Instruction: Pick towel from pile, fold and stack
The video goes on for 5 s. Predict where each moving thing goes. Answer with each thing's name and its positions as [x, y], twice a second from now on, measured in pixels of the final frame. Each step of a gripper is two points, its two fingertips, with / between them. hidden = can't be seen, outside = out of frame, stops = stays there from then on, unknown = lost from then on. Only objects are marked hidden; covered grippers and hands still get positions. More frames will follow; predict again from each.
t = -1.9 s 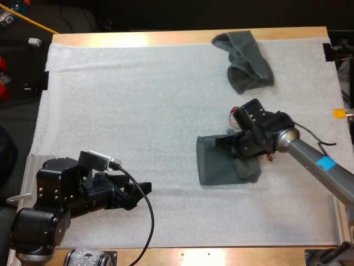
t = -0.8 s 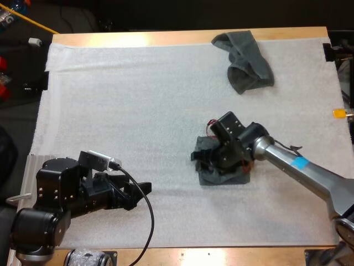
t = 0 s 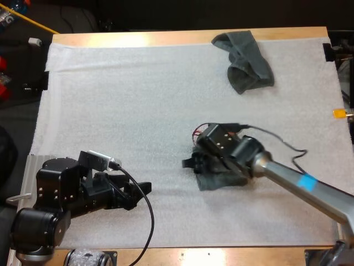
folded dark gray towel: [220, 161] [220, 161] [220, 161] [220, 161] [220, 161] [220, 161] [221, 161] [224, 161] [218, 160] [176, 159] [110, 161]
robot's left gripper: [131, 179]/[150, 182] [133, 183]/[152, 184] [134, 180]/[153, 182] [138, 165]/[157, 164] [177, 159]/[194, 157] [195, 166]/[213, 160] [198, 166]/[216, 158] [213, 170]/[231, 164] [218, 171]/[219, 171] [165, 160]/[167, 160] [95, 162]/[97, 162]
robot's right gripper: [196, 161]/[215, 153] [222, 158]/[243, 147] [259, 182]/[282, 170] [276, 208]/[303, 189] [276, 207]/[303, 189] [276, 207]/[303, 189] [276, 207]/[303, 189] [276, 207]/[303, 190] [276, 207]/[303, 189] [276, 207]/[303, 189] [267, 209]/[290, 189]

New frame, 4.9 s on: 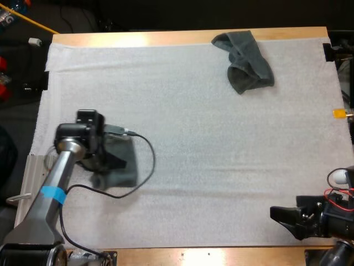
folded dark gray towel: [113, 161] [98, 162] [97, 164] stops
robot's left gripper: [101, 162]/[104, 162] [79, 162]/[92, 162] [78, 165]/[101, 163] [92, 172]/[113, 168] [90, 151]/[111, 147] [94, 145]/[114, 141] [88, 121]/[109, 116] [84, 107]/[107, 104] [81, 121]/[105, 119] [93, 129]/[118, 132] [89, 130]/[114, 134]
robot's right gripper: [269, 211]/[293, 191] [266, 209]/[289, 188] [266, 209]/[289, 188] [266, 209]/[289, 188] [266, 209]/[289, 188] [266, 209]/[289, 188] [268, 205]/[292, 185] [262, 183]/[291, 162] [252, 147]/[283, 130] [309, 123]/[345, 117] [342, 143]/outside

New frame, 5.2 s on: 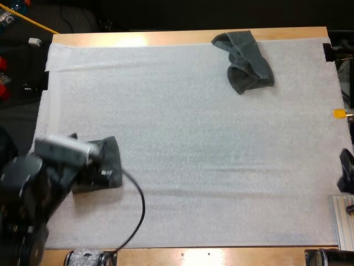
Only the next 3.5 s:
robot's left gripper: [77, 139]/[105, 143] [71, 186]/[99, 191] [75, 220]/[102, 225] [76, 228]/[103, 234] [72, 200]/[100, 207] [83, 186]/[109, 192] [87, 183]/[112, 189] [87, 183]/[112, 189]
robot's right gripper: [346, 158]/outside [352, 201]/outside [348, 236]/outside [347, 236]/outside [337, 203]/outside [328, 186]/outside [323, 187]/outside [323, 187]/outside

